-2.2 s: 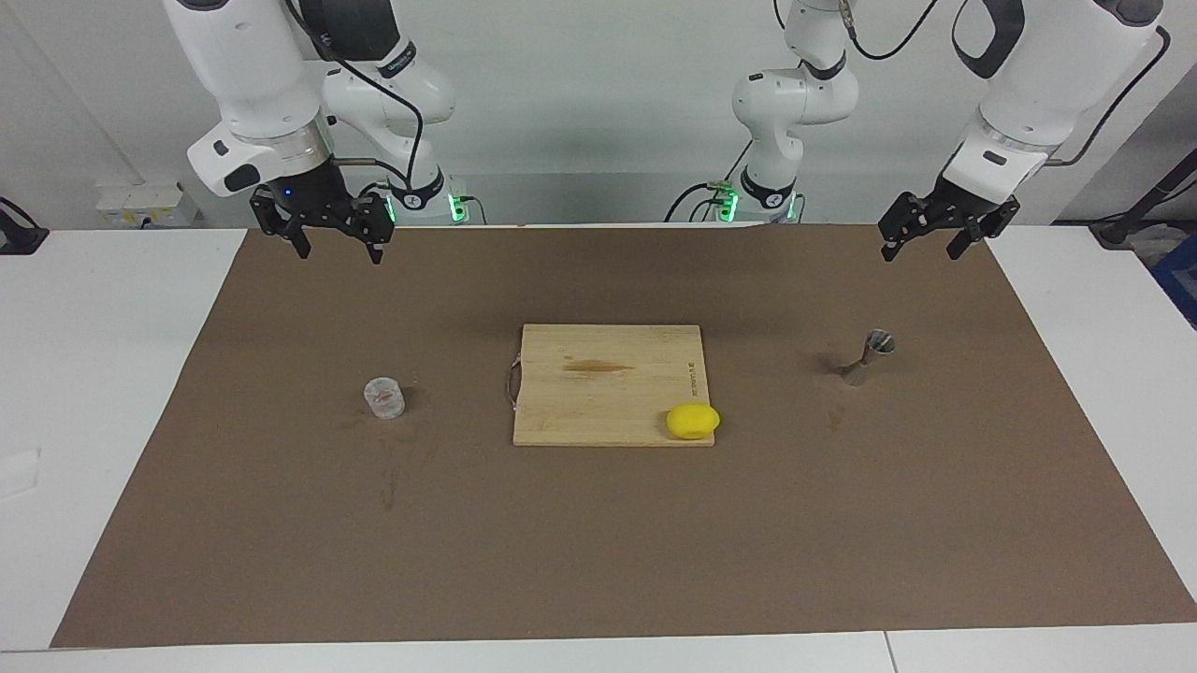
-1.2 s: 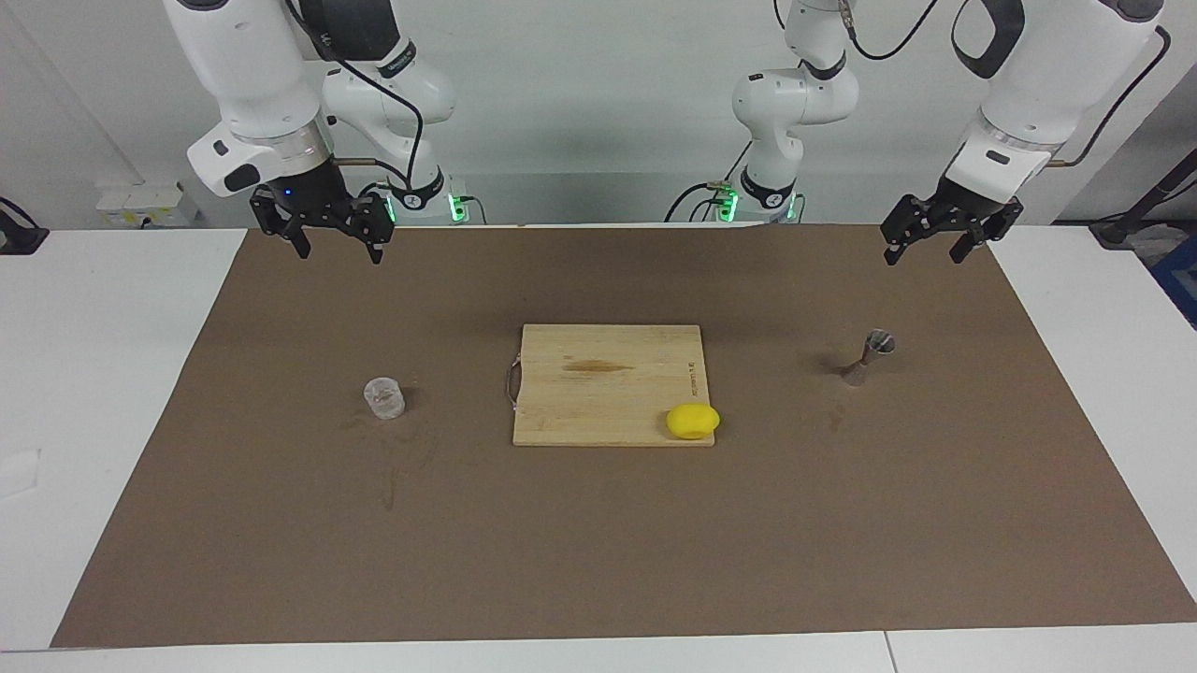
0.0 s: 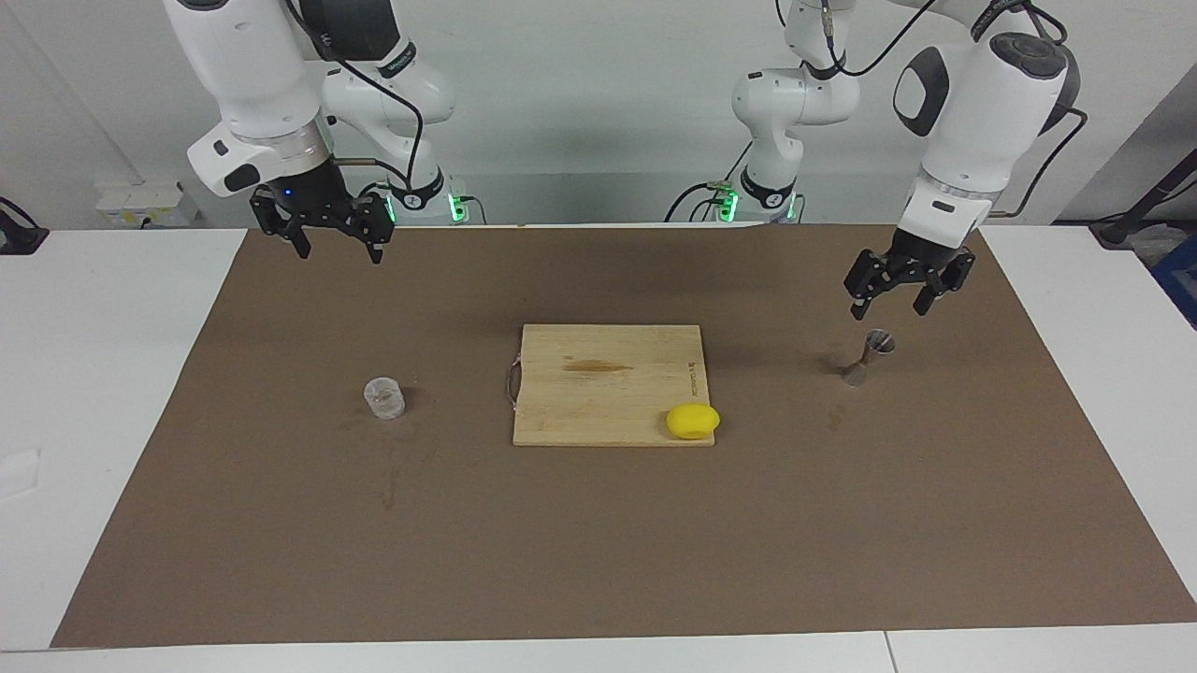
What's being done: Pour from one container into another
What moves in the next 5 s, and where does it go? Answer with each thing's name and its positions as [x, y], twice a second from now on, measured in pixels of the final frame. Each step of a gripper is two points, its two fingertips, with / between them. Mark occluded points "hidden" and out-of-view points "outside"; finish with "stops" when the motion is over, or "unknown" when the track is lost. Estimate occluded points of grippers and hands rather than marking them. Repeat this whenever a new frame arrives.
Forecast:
robot's left gripper: [862, 321]/[919, 316] [852, 329]/[906, 324] [809, 316]/[865, 315] [792, 304]/[842, 309] [833, 288]/[874, 310] [863, 302]/[895, 341] [870, 318]/[895, 366] [893, 308]/[913, 359] [878, 326]/[899, 377] [876, 332]/[894, 382] [874, 320]/[889, 371]

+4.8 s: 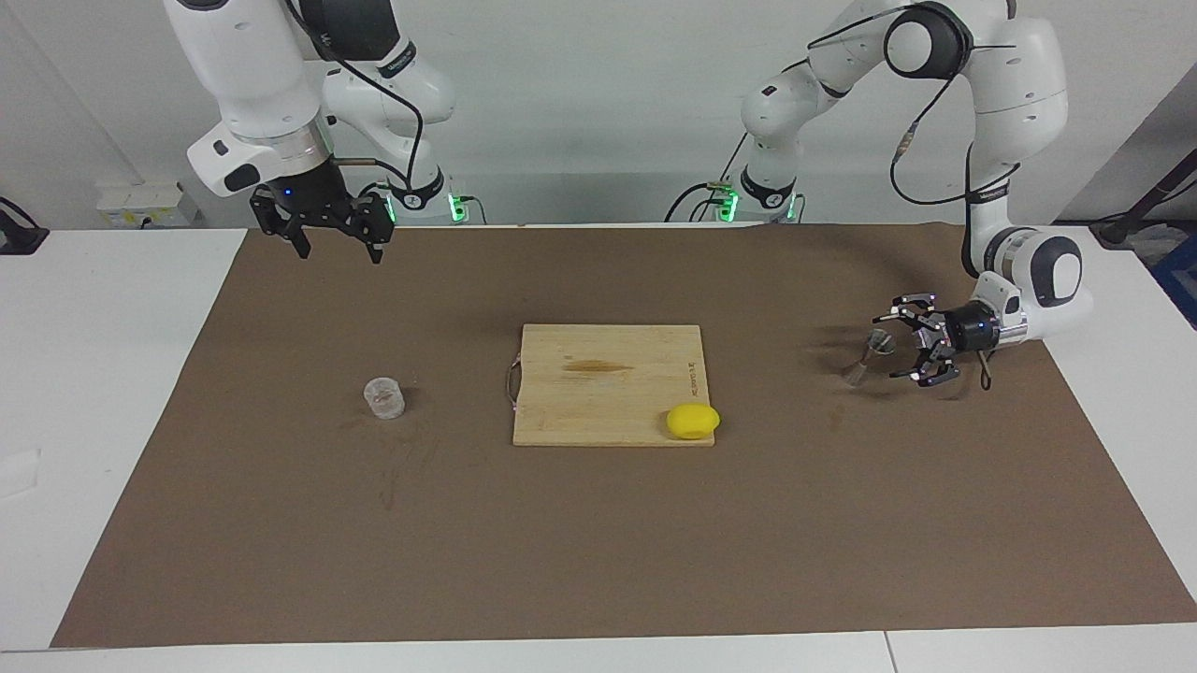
metal jigger: [868, 357] [868, 357] [868, 357] [868, 357] [870, 358] [869, 359] [840, 352] [797, 335] [718, 326] [638, 331] [599, 344]
robot's left gripper: [877, 323]/[893, 374] [869, 319]/[884, 369] [867, 320]/[885, 369] [866, 323]/[884, 370] [861, 336]/[870, 360] [855, 343]/[859, 355] [836, 340]/[838, 353] [797, 316]/[798, 330] [695, 316]/[696, 333] [608, 323]/[610, 339] [570, 330]/[574, 344]
robot's right gripper: [308, 253]/[375, 258] [308, 253]/[375, 258] [308, 253]/[375, 258] [308, 253]/[375, 258] [308, 253]/[375, 258] [308, 253]/[375, 258] [308, 253]/[375, 258] [308, 253]/[375, 258] [308, 253]/[375, 258] [299, 252]/[366, 258] [300, 249]/[353, 270]

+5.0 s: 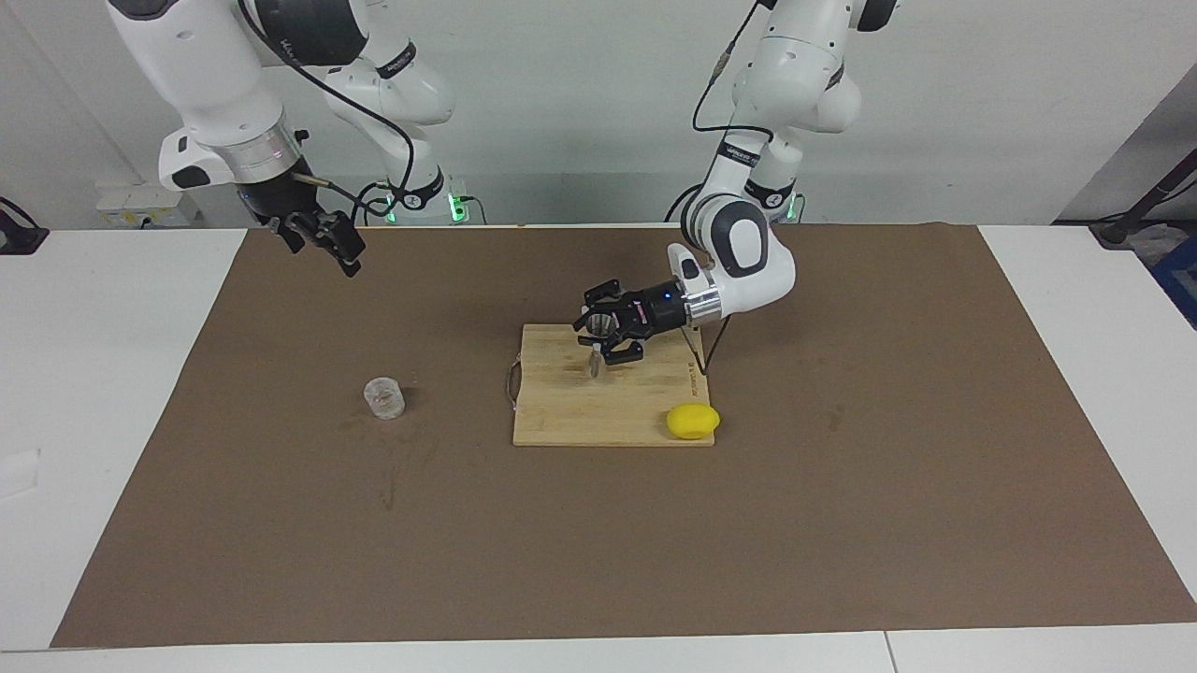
small clear cup: [383, 396] [383, 396] [383, 396] [383, 396] [383, 396] [383, 396] [383, 396] [383, 396] [383, 396] [413, 384] [475, 365]
robot's left gripper: [569, 330]/[574, 344] [555, 329]/[561, 346] [555, 336]/[561, 352] [556, 328]/[570, 363] [554, 327]/[573, 371] [554, 341]/[576, 385] [575, 365]/[611, 403] [579, 355]/[618, 391] [636, 343]/[680, 379] [705, 333]/[746, 369] [742, 316]/[778, 361]
robot's right gripper: [300, 249]/[352, 270] [313, 279]/[332, 319] [320, 332]/[320, 379] [342, 374]/[341, 421] [358, 382]/[360, 427] [379, 379]/[378, 422] [383, 381]/[376, 427] [388, 381]/[379, 425] [390, 391]/[384, 416] [413, 378]/[407, 403] [477, 357]/[473, 384]

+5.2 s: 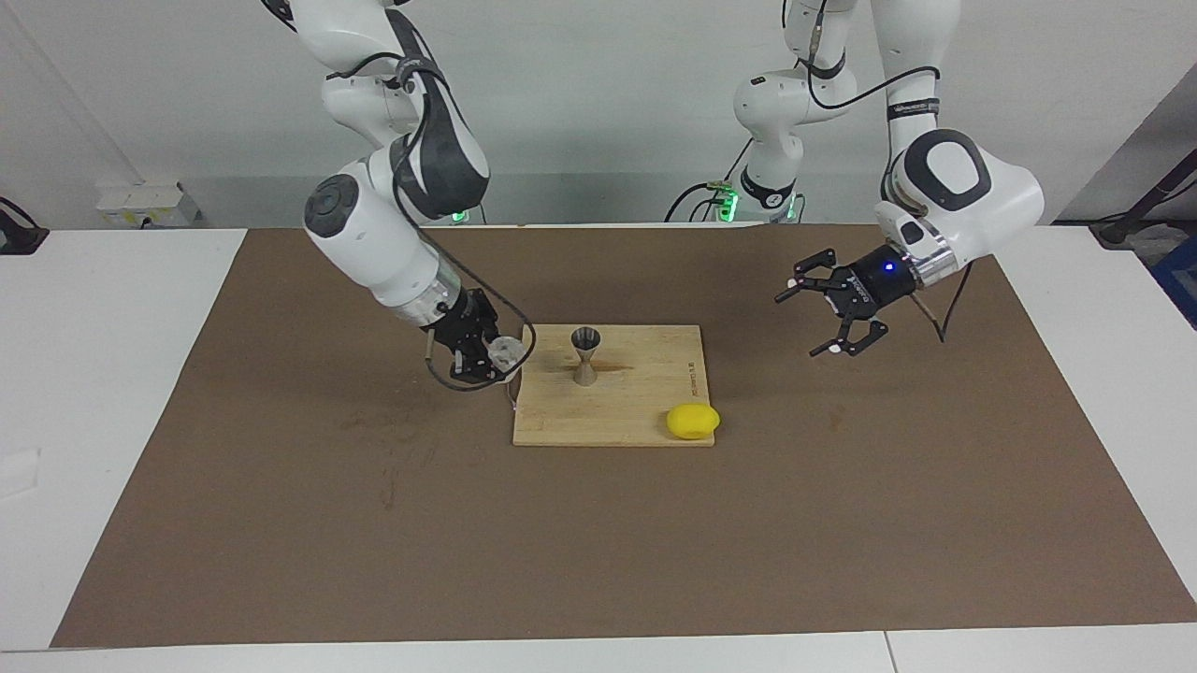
small clear cup: [505, 357] [555, 347] [563, 345] [560, 343] [558, 339] [556, 338] [557, 337] [533, 348] [477, 370] [421, 379] [379, 384]
robot's left gripper: [779, 304]/[812, 353] [868, 288]/[903, 335] [920, 284]/[960, 324] [925, 292]/[972, 313] [937, 295]/[983, 309] [953, 298]/[997, 304] [946, 294]/[982, 287] [949, 276]/[972, 258] [950, 273]/[983, 255] [891, 278]/[946, 267] [894, 246]/[955, 242]
robot's right gripper: [502, 351]/[500, 378] [543, 341]/[544, 366] [555, 337]/[560, 360] [550, 334]/[559, 356] [549, 331]/[560, 352] [550, 328]/[559, 350] [548, 329]/[554, 352] [539, 341]/[541, 366] [467, 368]/[467, 394] [411, 370]/[410, 395] [379, 378]/[379, 401]

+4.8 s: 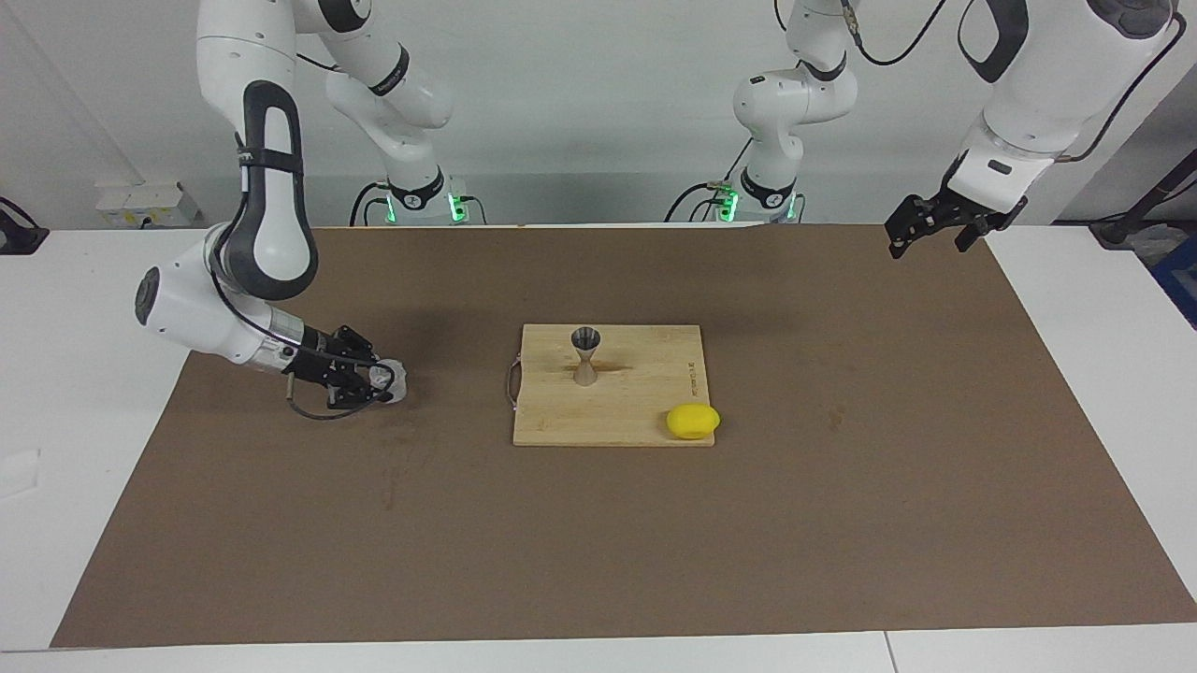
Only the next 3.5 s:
small clear cup: [387, 381] [366, 387] [353, 387] stops
robot's left gripper: [898, 253]/[959, 246] [874, 249]/[937, 247] stops
robot's right gripper: [389, 374]/[389, 398] [362, 379]/[361, 403] [356, 376]/[354, 405] [350, 361]/[346, 402] [382, 343]/[398, 380] [394, 336]/[433, 361] [334, 296]/[392, 310] [302, 271]/[368, 277]

